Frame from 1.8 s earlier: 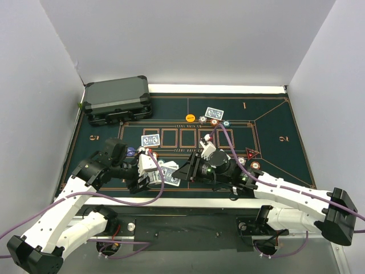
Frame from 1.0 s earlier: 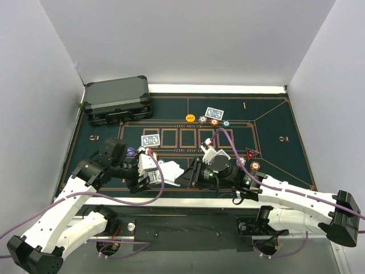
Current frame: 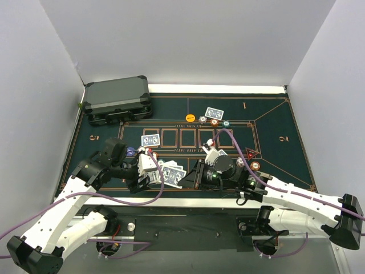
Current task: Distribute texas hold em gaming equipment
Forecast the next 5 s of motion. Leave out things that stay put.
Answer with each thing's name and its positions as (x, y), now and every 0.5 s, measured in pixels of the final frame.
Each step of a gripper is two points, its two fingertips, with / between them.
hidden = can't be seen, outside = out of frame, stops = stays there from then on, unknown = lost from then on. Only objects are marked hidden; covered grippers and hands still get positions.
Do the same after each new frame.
right gripper: (177, 183)/(179, 183) (176, 182)/(178, 182) (175, 180)/(177, 180) (175, 178)/(178, 179) (178, 176)/(180, 177) (179, 174)/(181, 175) (180, 174)/(182, 175) (181, 174)/(183, 175) (183, 174)/(185, 175) (185, 174)/(186, 175) (184, 170)/(185, 171)

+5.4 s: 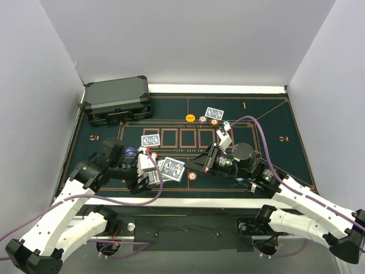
blue-backed playing card: (173, 168) (170, 141) (158, 123) (157, 129) (156, 136) stops
right gripper: (184, 165)/(185, 166) (182, 138)/(183, 139) (168, 119)/(169, 120) (167, 124)/(173, 129) (166, 129)/(177, 138) (181, 119)/(189, 130) (178, 159)/(187, 167) (172, 169)/(178, 172) (178, 169)/(179, 170) (180, 170)/(181, 171) (181, 168)/(182, 169)

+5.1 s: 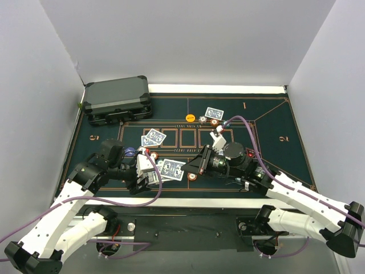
blue-backed playing card: (173, 170) (180, 147) (201, 108) (213, 99) (216, 108) (216, 114) stops
right gripper: (181, 168)/(182, 168) (188, 146)/(190, 147) (209, 107)/(210, 108) (219, 97)/(220, 98) (222, 106)/(224, 108) (220, 102)/(230, 107) (195, 129)/(206, 135) (170, 162)/(178, 165) (161, 169)/(169, 171) (167, 169)/(172, 171) (172, 169)/(175, 171)

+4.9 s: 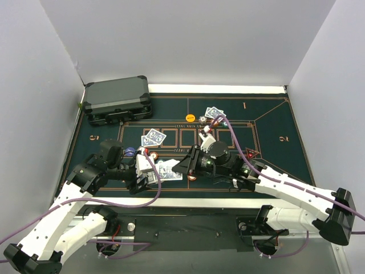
right gripper: (172, 169)/(175, 171) (174, 170)/(176, 172) (173, 170)/(175, 172) (170, 170)/(174, 172) (170, 172)/(173, 173) (173, 174)/(176, 175) (175, 176)/(178, 177) (177, 177)/(179, 179) (179, 179)/(181, 179) (180, 181)/(182, 181) (181, 182)/(183, 183)

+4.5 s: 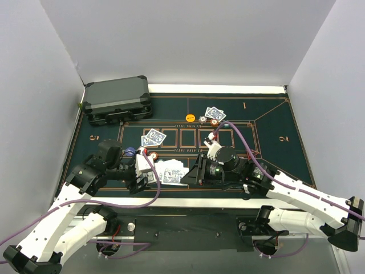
blue-backed playing card: (176, 176) (176, 176) (176, 176) (175, 176) (173, 165) (188, 151) (211, 149) (218, 157) (218, 160) hidden hidden
right gripper: (180, 181)/(182, 182) (181, 182)/(183, 183) (183, 182)/(185, 182) (184, 181)/(185, 182) (181, 171)/(183, 172) (196, 156)/(197, 157) (216, 153)/(217, 154) (222, 159)/(224, 161) (222, 161)/(229, 166) (192, 166)/(199, 169) (166, 170)/(173, 172)

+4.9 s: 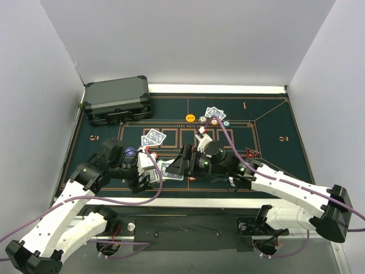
blue-backed playing card: (172, 171) (173, 171) (174, 172) (175, 172) (175, 171) (168, 171) (169, 172) (172, 171) (176, 172) (180, 171) (182, 169)
right gripper: (165, 170)/(173, 172) (167, 171)/(173, 173) (170, 172)/(174, 173) (172, 173)/(174, 174) (171, 173)/(173, 174) (169, 175)/(172, 176) (172, 178)/(174, 178) (175, 177)/(177, 177) (180, 177)/(181, 178) (185, 176)/(186, 177) (187, 173)/(189, 174)

